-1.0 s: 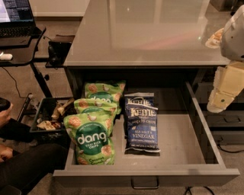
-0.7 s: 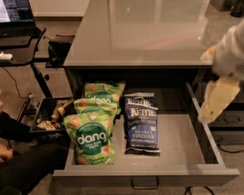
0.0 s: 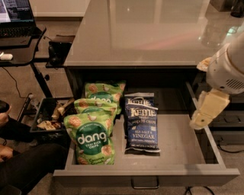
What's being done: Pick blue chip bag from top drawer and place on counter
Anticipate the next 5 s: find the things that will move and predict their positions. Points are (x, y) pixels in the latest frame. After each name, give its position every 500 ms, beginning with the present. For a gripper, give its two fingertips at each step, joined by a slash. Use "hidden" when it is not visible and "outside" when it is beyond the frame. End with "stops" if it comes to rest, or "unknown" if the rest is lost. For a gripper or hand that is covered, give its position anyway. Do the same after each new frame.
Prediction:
robot gripper: (196, 126)/(199, 67) (180, 127)/(194, 76) (165, 128)/(189, 85) (162, 126)/(189, 84) (160, 128)/(186, 87) (155, 134)/(177, 93) (149, 140)/(167, 99) (144, 145)/(159, 103) (142, 146)/(154, 104) (141, 146)/(152, 105) (140, 146)/(150, 106)

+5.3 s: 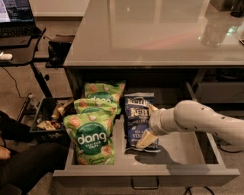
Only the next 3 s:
blue Kettle chip bag: (142, 128) (142, 127) (142, 127) (143, 125) (144, 121) (149, 112) (159, 96)
blue Kettle chip bag: (140, 114) (139, 112) (139, 109) stops
robot gripper: (139, 146)/(148, 106) (139, 141)/(147, 109) (139, 136)/(146, 112) (140, 132)/(146, 114) (142, 129)/(149, 110) (146, 120)/(154, 100) (157, 103)/(167, 82)

